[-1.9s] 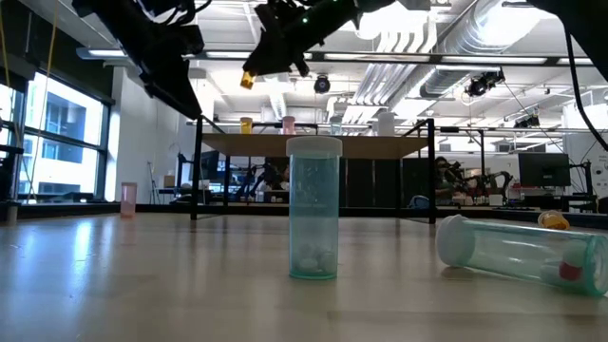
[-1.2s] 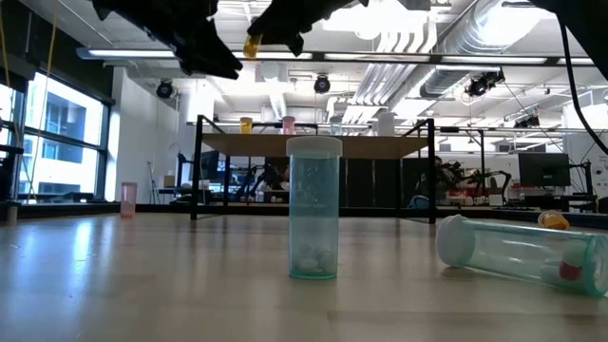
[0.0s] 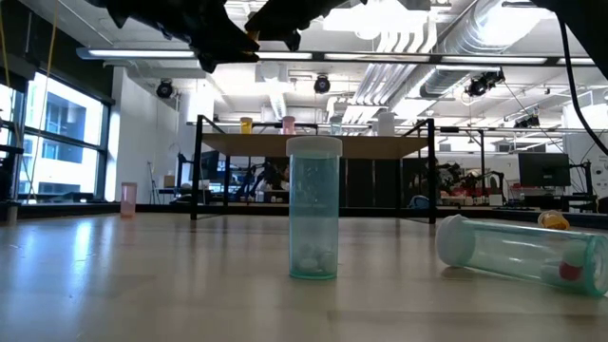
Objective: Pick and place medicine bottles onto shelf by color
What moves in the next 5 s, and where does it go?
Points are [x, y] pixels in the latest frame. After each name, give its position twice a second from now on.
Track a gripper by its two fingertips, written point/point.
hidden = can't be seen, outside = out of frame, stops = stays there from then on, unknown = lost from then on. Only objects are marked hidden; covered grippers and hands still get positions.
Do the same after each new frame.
amber pill bottle: [251, 40] [252, 42] [251, 45] [248, 47] [240, 51] [227, 75] [221, 74] [223, 64] [224, 53] stops
robot's left gripper: [258, 59]/[258, 51] [258, 58]/[258, 52] [258, 59]/[258, 54] [253, 67]/[255, 64] [242, 73]/[247, 72] [227, 94]/[232, 94] [226, 93]/[232, 91] [232, 82]/[236, 79] [233, 74]/[237, 71] stops
robot's right gripper: [248, 29]/[248, 36] [248, 31]/[249, 37] [251, 36]/[252, 45] [265, 52]/[269, 61] [273, 52]/[278, 61] [277, 30]/[282, 37] [267, 4]/[270, 14] [245, 12]/[248, 20] [226, 21]/[230, 29] [221, 28]/[226, 36] [215, 39]/[221, 47]

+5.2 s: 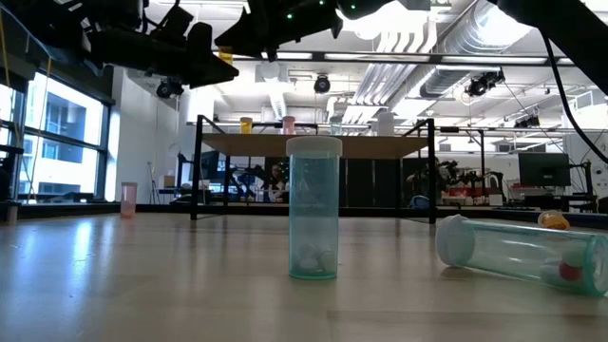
amber pill bottle: [226, 56] [226, 57] [228, 60] [244, 59] [260, 61] [251, 84] [241, 104] [239, 108] [237, 104] [240, 117] [239, 120]
robot's left gripper: [234, 77]/[238, 74] [234, 78]/[238, 75] [232, 80]/[239, 76] [229, 86]/[239, 80] [213, 71]/[224, 66] [205, 68]/[216, 63] [204, 68]/[216, 63] [204, 68]/[216, 63] [204, 71]/[216, 67] stops
robot's right gripper: [216, 40]/[221, 47] [217, 42]/[221, 47] [219, 45]/[223, 51] [235, 49]/[240, 55] [260, 42]/[262, 49] [243, 75]/[247, 80] [235, 87]/[240, 91] [233, 96]/[238, 100] [232, 91]/[237, 94] [234, 102]/[240, 105] [232, 107]/[237, 109]

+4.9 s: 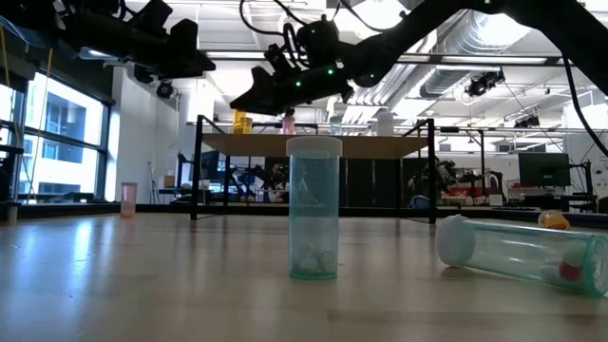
robot's left gripper: [204, 73]/[216, 68] [204, 74]/[215, 70] [204, 74]/[215, 70] [204, 74]/[215, 71] [204, 74]/[215, 70] [204, 74]/[215, 71] [203, 77]/[215, 73] [203, 77]/[215, 73] [203, 81]/[215, 78] [205, 86]/[216, 82] [206, 72]/[217, 68]
robot's right gripper: [232, 106]/[237, 109] [231, 107]/[237, 110] [230, 109]/[237, 111] [231, 109]/[237, 111] [230, 110]/[238, 113] [232, 114]/[240, 116] [232, 105]/[241, 108] [236, 93]/[244, 96] [268, 65]/[275, 67] [316, 48]/[322, 49] [342, 58]/[345, 55]

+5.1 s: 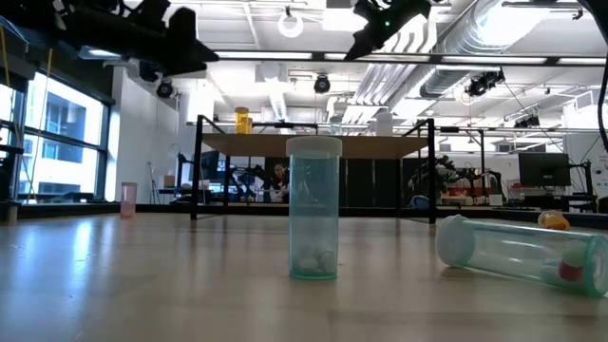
robot's left gripper: [208, 67]/[219, 60] [211, 71]/[221, 59] [207, 73]/[218, 62] [204, 74]/[215, 63] [201, 81]/[214, 71] [201, 85]/[214, 75] [203, 89]/[215, 78] [204, 92]/[216, 81] stops
robot's right gripper: [343, 58]/[347, 56] [346, 36]/[351, 36] [345, 42]/[350, 42] [330, 69]/[334, 70] [323, 101]/[329, 105] [330, 130]/[336, 133] [334, 145]/[340, 148] [331, 148]/[337, 152] [324, 146]/[328, 150] [325, 123]/[329, 127] [305, 91]/[307, 93]

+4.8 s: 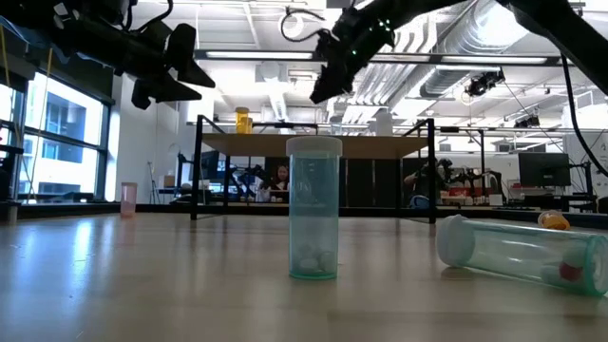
robot's left gripper: [203, 97]/[215, 87] [210, 76]/[220, 67] [202, 56]/[212, 49] [206, 18]/[214, 12] [238, 8]/[245, 4] [243, 45]/[250, 39] [223, 31]/[230, 23] [207, 16]/[214, 7] [206, 15]/[214, 7] stops
robot's right gripper: [310, 98]/[313, 102] [302, 91]/[303, 92] [289, 51]/[292, 50] [291, 44]/[295, 44] [309, 45]/[316, 46] [321, 80]/[328, 83] [323, 115]/[330, 119] [321, 134]/[328, 138] [323, 142]/[330, 145] [319, 140]/[324, 144] [317, 139]/[321, 142]

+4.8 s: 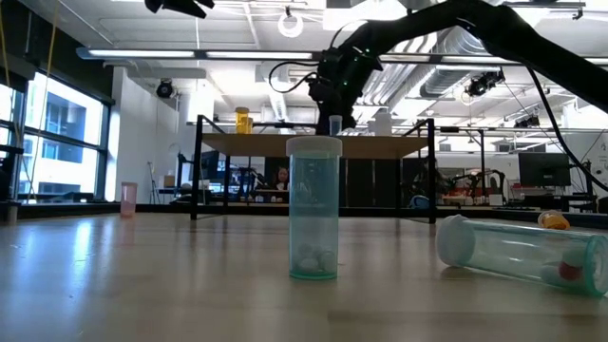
pink pill bottle: hidden hidden hidden hidden hidden hidden hidden hidden [301, 124] [298, 98] [277, 41]
robot's left gripper: [205, 17]/[213, 9] [203, 20]/[211, 12] [203, 20]/[211, 12] [203, 20]/[211, 11] [203, 20]/[211, 12] [203, 20]/[211, 12] [203, 20]/[211, 12] [204, 20]/[211, 11] [203, 20]/[211, 11] [198, 10]/[205, 2] [206, 2]/outside
robot's right gripper: [316, 138]/[320, 142] [317, 127]/[321, 130] [300, 110]/[297, 109] [300, 125]/[295, 122] [301, 127]/[297, 125] [304, 134]/[299, 131] [301, 135]/[296, 132] [302, 143]/[297, 141] [295, 140]/[293, 138] [284, 93]/[285, 92] [265, 29]/[269, 31]

